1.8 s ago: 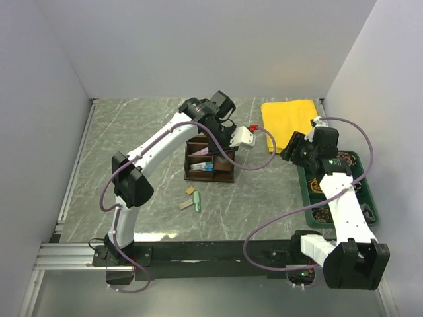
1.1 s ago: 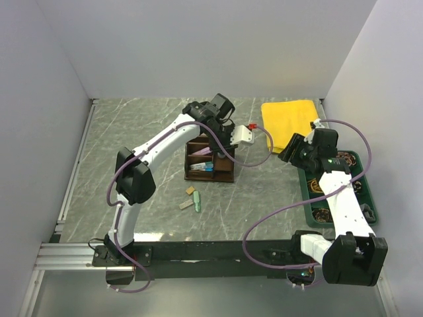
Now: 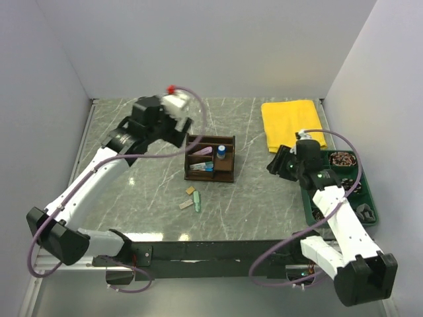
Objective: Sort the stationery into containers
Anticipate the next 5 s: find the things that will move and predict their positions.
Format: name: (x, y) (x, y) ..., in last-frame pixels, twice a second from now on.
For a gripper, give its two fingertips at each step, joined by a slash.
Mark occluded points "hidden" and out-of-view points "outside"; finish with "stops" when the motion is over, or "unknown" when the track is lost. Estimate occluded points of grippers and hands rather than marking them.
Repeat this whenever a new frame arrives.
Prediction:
mint green highlighter: (197, 201) (197, 201) (197, 201) hidden hidden hidden hidden (206, 188) (219, 192) (224, 182) (223, 176)
long beige eraser: (186, 204) (186, 204) (186, 204) (186, 204) (186, 204) (184, 203) (181, 200) stops
small tan eraser: (190, 190) (190, 190) (190, 190) hidden hidden hidden hidden (177, 188) stops
robot's left gripper: (167, 118)/(188, 132) (156, 163)/(158, 163) (139, 161)/(156, 156) (120, 159)/(138, 151) (117, 160)/(134, 151) (116, 161)/(133, 151) (117, 164)/(134, 154) (117, 164)/(133, 154) (120, 164)/(138, 153) (122, 162)/(140, 151) (125, 162)/(143, 151)
robot's right gripper: (269, 167)/(280, 171) (245, 196)/(245, 196) (198, 202)/(211, 199) (190, 211)/(202, 208) (190, 209)/(200, 207) (187, 206)/(196, 206) (186, 202)/(192, 203) (200, 198)/(201, 198) (220, 202)/(222, 202) (225, 191)/(227, 191) (221, 181)/(223, 181)

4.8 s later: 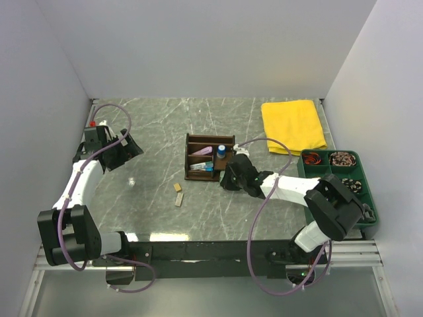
robot's left gripper: (124, 162)/(142, 151) (127, 161)/(145, 151) (131, 161)/(149, 151) (131, 165)/(150, 156) (148, 180)/(169, 176) (160, 201)/(181, 199) (171, 200)/(184, 200) (174, 204)/(182, 204) (182, 207)/(182, 207) (217, 180)/(217, 180) (226, 182)/(226, 182)
robot's right gripper: (222, 183)/(224, 183) (223, 179)/(224, 179) (224, 174)/(229, 174) (224, 173)/(232, 174) (219, 178)/(232, 175) (237, 167)/(250, 166) (248, 171)/(260, 172) (253, 173)/(265, 175) (255, 175)/(267, 177) (263, 172)/(275, 175) (263, 172)/(274, 176)

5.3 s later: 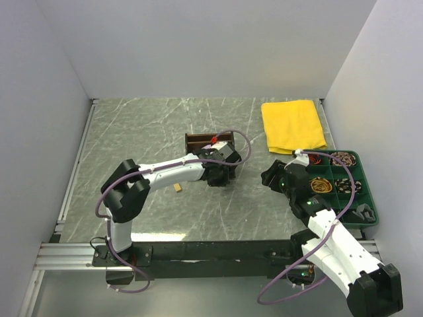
robot's left gripper: (222, 185)/(222, 185) (219, 181)/(219, 181) (221, 177)/(222, 177) (219, 175)/(225, 175) (218, 177)/(225, 177) (200, 185)/(221, 190) (169, 183)/(179, 183) (169, 191)/(179, 189) (178, 191)/(184, 190) (181, 192)/(186, 192) (185, 187)/(186, 187)
robot's right gripper: (263, 174)/(274, 178) (262, 175)/(273, 179) (262, 175)/(273, 179) (262, 175)/(273, 179) (263, 175)/(273, 179) (265, 173)/(275, 177) (271, 177)/(281, 182) stops

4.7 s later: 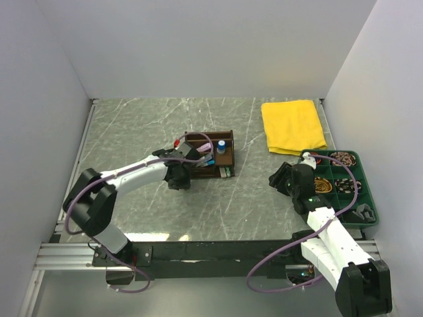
small tan eraser: hidden hidden hidden hidden hidden hidden hidden (198, 191) (208, 190) (219, 189) (222, 190)
robot's left gripper: (179, 188)/(186, 189) (181, 189)/(185, 193) (179, 184)/(185, 190) (181, 184)/(184, 187) (180, 184)/(185, 190) (177, 180)/(183, 187) (182, 184)/(183, 185) (197, 194)/(198, 195) (211, 196)/(211, 198) (217, 191)/(216, 192) (219, 192)/(219, 193)
robot's right gripper: (271, 177)/(281, 183) (270, 178)/(280, 183) (269, 178)/(280, 183) (269, 178)/(280, 183) (269, 177)/(280, 183) (269, 177)/(279, 182) (269, 177)/(279, 182) (249, 182)/(258, 177) (235, 196)/(236, 185) (230, 194)/(231, 186) (228, 191)/(229, 183)

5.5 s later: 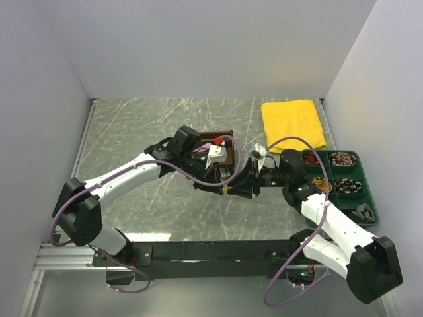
small tan eraser: (225, 190) (225, 190) (226, 191) (226, 194) (227, 198) (225, 193) (219, 183) (215, 176) hidden hidden hidden
robot's left gripper: (223, 191)/(223, 193) (223, 190)/(223, 191) (194, 166)/(202, 184) (162, 153)/(178, 167) (154, 155)/(172, 168) (146, 156)/(167, 165) (143, 156)/(164, 166) (139, 153)/(160, 163) stops
robot's right gripper: (227, 191)/(227, 185) (226, 189)/(227, 188) (229, 185)/(229, 185) (227, 195)/(227, 195) (226, 202)/(226, 202) (229, 198)/(229, 198) (218, 185)/(218, 184) (217, 175)/(217, 174) (222, 170)/(222, 169) (222, 166)/(222, 165) (223, 172)/(223, 164)

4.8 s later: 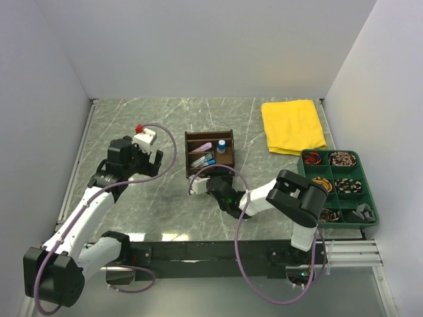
robot's left gripper: (140, 153)/(160, 163) (138, 154)/(159, 164) (136, 157)/(158, 167) (139, 162)/(161, 166) (155, 187)/(175, 183) (157, 193)/(173, 184) (154, 190)/(169, 180) (151, 191)/(166, 180) stops
robot's right gripper: (223, 172)/(224, 164) (221, 178)/(221, 169) (242, 186)/(246, 175) (252, 165)/(269, 159) (241, 186)/(248, 184) (228, 189)/(233, 188) (221, 189)/(222, 188) (221, 186)/(221, 186) (221, 179)/(221, 179) (222, 169)/(222, 169) (218, 166)/(225, 165)

